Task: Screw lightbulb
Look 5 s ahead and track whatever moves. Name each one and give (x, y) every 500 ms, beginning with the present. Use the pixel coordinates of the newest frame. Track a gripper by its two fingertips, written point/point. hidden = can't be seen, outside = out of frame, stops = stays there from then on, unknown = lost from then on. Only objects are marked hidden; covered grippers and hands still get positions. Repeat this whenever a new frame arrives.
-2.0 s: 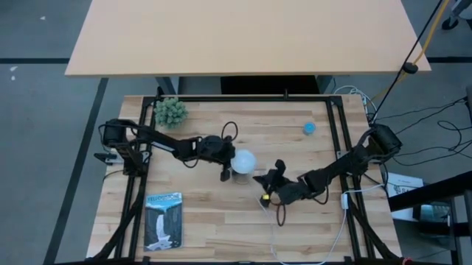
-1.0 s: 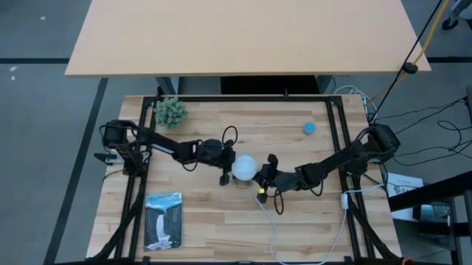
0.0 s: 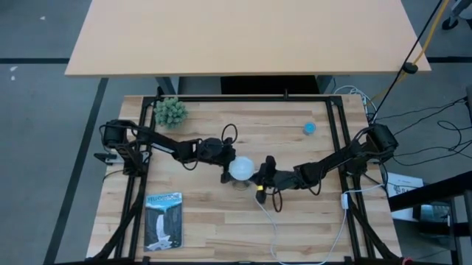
white light bulb: (241, 169) (241, 169) (241, 169) (242, 167) (245, 169) (242, 197) (236, 227) (230, 245) stops
robot's left gripper: (245, 164)/(245, 164) (238, 156)/(238, 156) (235, 162)/(235, 162) (243, 165)/(243, 165) (241, 172)/(241, 172) (240, 181)/(240, 181) (241, 175)/(241, 175) (241, 167)/(241, 167) (223, 158)/(223, 158) (198, 158)/(198, 158) (187, 170)/(187, 170)
robot's right gripper: (246, 177)/(246, 177) (243, 181)/(243, 181) (236, 181)/(236, 181) (236, 179)/(236, 179) (244, 175)/(244, 175) (254, 171)/(254, 171) (252, 172)/(252, 172) (258, 171)/(258, 171) (272, 163)/(272, 163) stops

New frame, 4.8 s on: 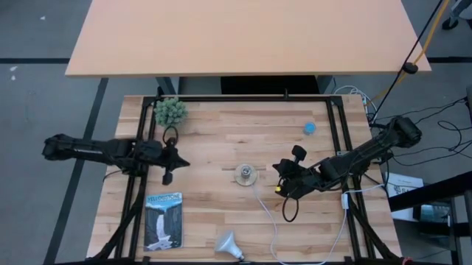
robot's right gripper: (273, 165)/(273, 165) (273, 165)/(273, 165) (273, 165)/(273, 165) (273, 165)/(273, 165) (273, 165)/(273, 165) (270, 166)/(270, 166) (273, 163)/(273, 163) (286, 165)/(286, 165) (299, 161)/(299, 161) stops

